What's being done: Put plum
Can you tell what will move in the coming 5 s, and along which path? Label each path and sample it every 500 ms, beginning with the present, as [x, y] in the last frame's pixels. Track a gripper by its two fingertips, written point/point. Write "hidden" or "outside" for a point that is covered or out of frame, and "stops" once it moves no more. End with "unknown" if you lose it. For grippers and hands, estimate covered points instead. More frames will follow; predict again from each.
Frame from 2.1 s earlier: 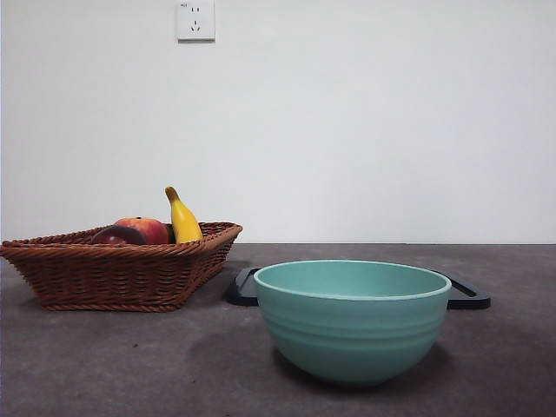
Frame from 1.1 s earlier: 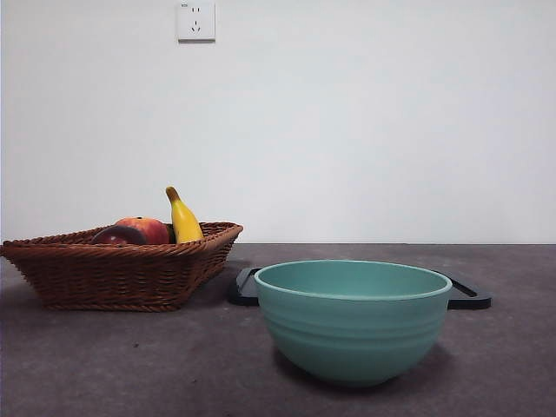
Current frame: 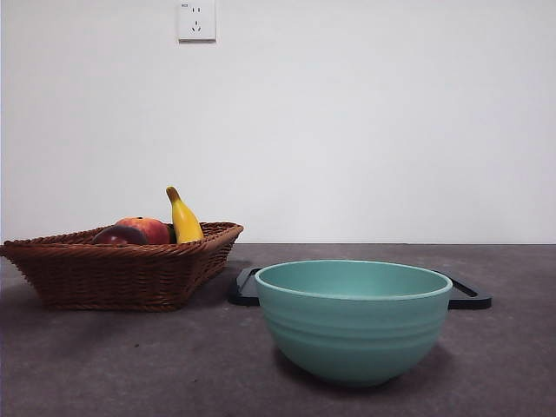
dark red plum: [119, 252] [119, 252] [119, 252] [118, 252] [128, 214] [190, 88] [300, 127] [336, 272] [348, 304] stops
left gripper: outside [29, 76]/[93, 32] [81, 182]/[145, 169] [90, 245]/[148, 244] [104, 225]/[150, 225] [172, 112]/[215, 108] [274, 156]/[326, 136] [314, 291]/[365, 305] [328, 301]/[377, 315] [338, 234]/[400, 231] outside

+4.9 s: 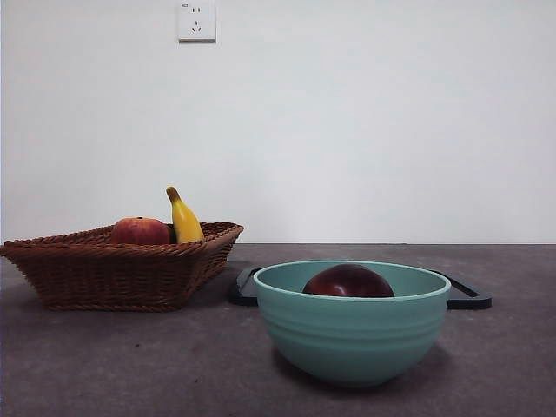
dark red plum: [348, 308] [348, 308] [348, 308] [348, 308] [350, 308] [352, 278] [332, 176] [346, 226] [346, 245] [346, 253] [346, 253]
teal bowl: [351, 321] [351, 321] [351, 321] [351, 321] [352, 320] [352, 292] [325, 187] [346, 234] [346, 253] [346, 262] [346, 262]
right gripper: outside outside [490, 54]/[545, 139] [428, 186]/[479, 229] [401, 289]/[441, 293] [398, 270]/[410, 267] [370, 177]/[379, 179] [384, 208]/[393, 210] [381, 163]/[405, 169] outside outside

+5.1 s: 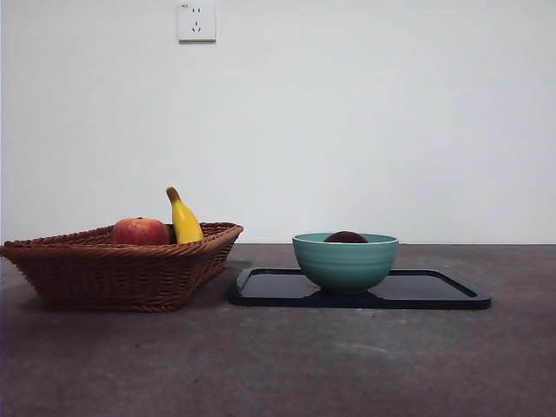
dark red plum: [346, 253] [346, 253] [346, 253] [346, 253] [346, 253] [346, 253] [346, 253] [346, 253] [293, 39] hidden [112, 116]
left gripper: outside outside outside [263, 79]/[304, 43] [321, 177]/[361, 162] [337, 235]/[374, 231] [340, 251]/[374, 249] [340, 255]/[370, 254] [281, 39]/[316, 35] outside [99, 114]/[142, 119]

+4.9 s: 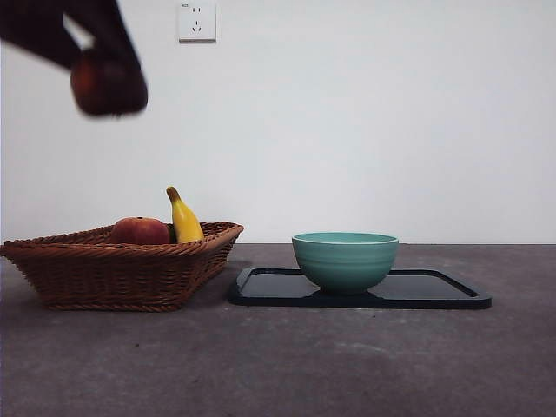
dark red plum: [109, 82] [122, 202] [122, 248] stops
teal bowl: [346, 262] [346, 262] [346, 262] [346, 262] [346, 262] [346, 262] [346, 262] [346, 262] [346, 262] [344, 261] [350, 194]
left gripper: [93, 79]/[138, 84] [115, 202]/[153, 205] [112, 248]/[153, 252] [105, 205]/[151, 205] [73, 100]/[118, 82] [0, 35]/[34, 4] outside outside outside outside outside
right gripper: outside outside outside outside outside outside outside outside [374, 182]/[414, 194] [374, 241]/[397, 247] [391, 186]/[399, 188]

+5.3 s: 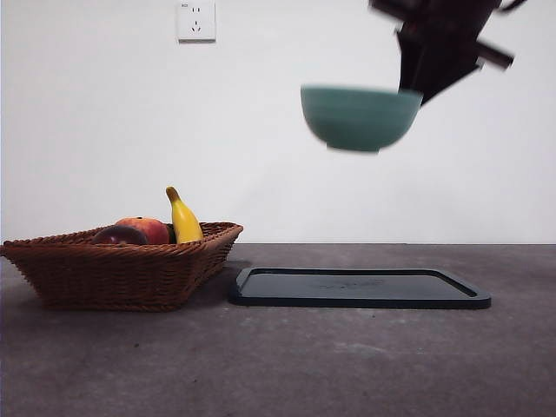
teal bowl: [360, 117] [361, 89] [356, 260] [359, 308] [363, 321] stops
right gripper: [403, 110]/[411, 112] [414, 80]/[426, 83] [403, 232]/[417, 236] [401, 283]/[417, 281] [398, 266]/[428, 266] [425, 119]/[464, 132] outside outside outside outside outside

